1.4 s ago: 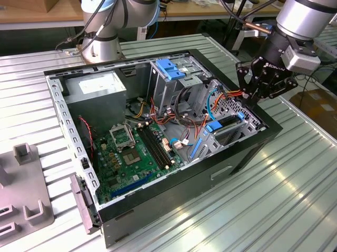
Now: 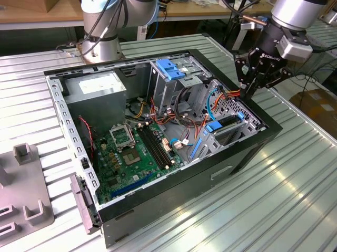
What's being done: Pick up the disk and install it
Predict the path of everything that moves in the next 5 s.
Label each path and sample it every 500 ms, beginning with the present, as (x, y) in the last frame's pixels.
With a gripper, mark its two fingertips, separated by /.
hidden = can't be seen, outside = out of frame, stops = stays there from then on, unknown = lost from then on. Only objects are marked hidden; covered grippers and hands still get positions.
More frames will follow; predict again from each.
gripper: (243, 95)/(248, 96) (241, 91)/(246, 93) (241, 90)/(246, 92) stops

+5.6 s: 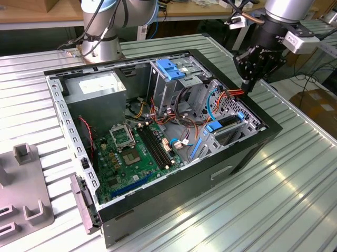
black power connector with colored wires: (245, 92) (245, 92) (244, 93) (242, 94) (240, 95) (240, 95) stops
gripper: (243, 90)/(245, 90) (244, 88)/(246, 88) (244, 88)/(246, 88) (241, 90)/(243, 90) (239, 90)/(241, 90) (239, 91)/(241, 91) (238, 91)/(241, 91) (238, 92)/(241, 92) stops

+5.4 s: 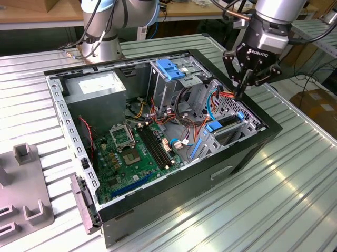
black power connector with colored wires: (237, 97) (237, 97) (237, 97) (236, 98) (235, 98) (235, 98) (233, 98) (231, 98) (229, 99) stops
gripper: (236, 93)/(238, 93) (236, 93)/(238, 94) (236, 93)/(238, 94) (235, 93)/(238, 94) (235, 93)/(237, 94) (235, 93)/(237, 94) (233, 94)/(235, 95) (232, 95)/(234, 96) (231, 95)/(233, 97) stops

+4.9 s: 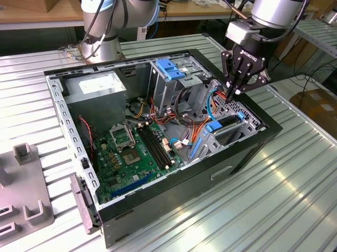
black power connector with colored wires: (228, 100) (229, 102) (229, 103) (230, 105) (233, 109) (234, 111) (234, 112) (233, 113) stops
gripper: (230, 96)/(232, 98) (230, 97)/(231, 99) (230, 98)/(232, 100) (232, 101)/(233, 102) (235, 105)/(236, 106) (237, 108)/(239, 109) (237, 108)/(239, 109) (236, 109)/(237, 110) stops

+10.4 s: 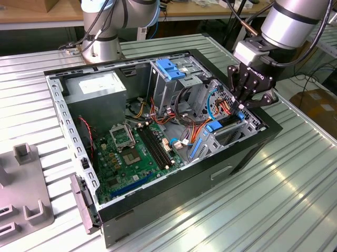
gripper: (235, 111)/(235, 111) (235, 111)/(235, 111) (236, 107)/(236, 107) (239, 102)/(239, 102) (239, 97)/(239, 97) (237, 95)/(237, 95) (233, 92)/(233, 92) (229, 93)/(229, 93) (228, 90)/(228, 90) (224, 86)/(224, 86) (222, 83)/(222, 83)

